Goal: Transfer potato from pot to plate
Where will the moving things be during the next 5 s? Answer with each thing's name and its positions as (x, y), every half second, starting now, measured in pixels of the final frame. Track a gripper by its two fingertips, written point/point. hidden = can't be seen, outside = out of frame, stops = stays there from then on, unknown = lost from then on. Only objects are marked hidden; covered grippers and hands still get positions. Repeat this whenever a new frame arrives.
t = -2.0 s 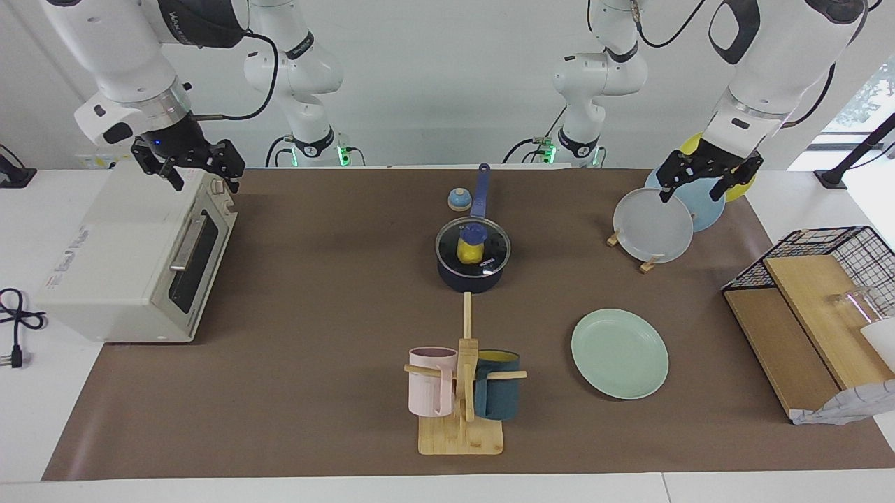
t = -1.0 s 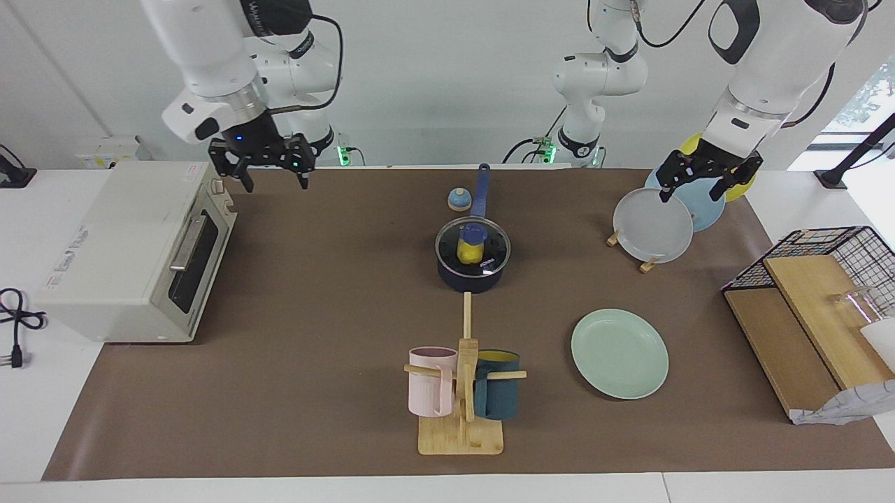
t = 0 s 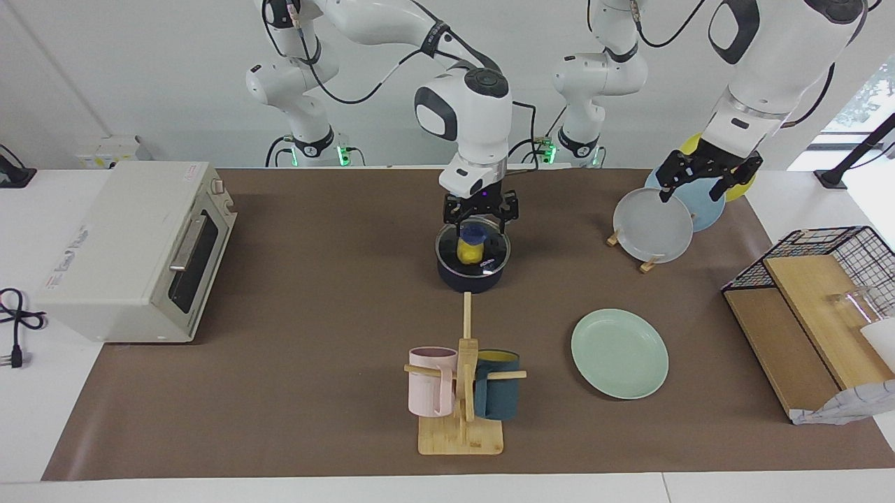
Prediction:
glass lid with blue knob: (473, 245) (473, 245) (471, 245) (448, 248) (350, 272) (283, 288) (274, 291) stops
robot's left gripper: (667, 199)/(714, 197) (667, 199)/(713, 197) (666, 199)/(713, 197) (666, 199)/(712, 197) (640, 202)/(688, 203) (531, 216)/(574, 218) (473, 245)/(512, 245) (458, 250)/(495, 249) (456, 253)/(492, 252) (454, 256)/(488, 254) (460, 258)/(483, 257)
robot's right gripper: (459, 235)/(499, 232) (453, 239)/(492, 237) (459, 239)/(485, 238) (446, 234)/(474, 233) (333, 268)/(363, 263) (254, 285)/(283, 277) (254, 285)/(282, 279) (246, 284)/(287, 274) (221, 248)/(269, 243) (200, 195)/(254, 193) (200, 193)/(252, 195)

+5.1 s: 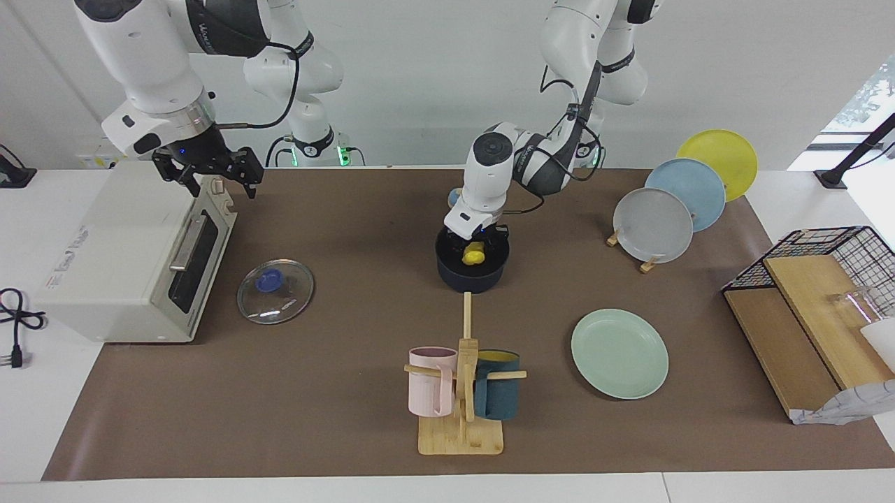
yellow potato: (474, 249) (476, 250) (510, 254) (580, 281) (618, 321) (621, 334) stops
robot's left gripper: (461, 258)/(483, 257) (462, 258)/(485, 256) (491, 257)/(516, 253) (566, 285)/(592, 283) (612, 329)/(638, 331) (611, 337)/(637, 340) (607, 339)/(647, 343) (640, 329)/(685, 331) (676, 253)/(725, 253) (681, 182)/(730, 182) (661, 189)/(708, 188)

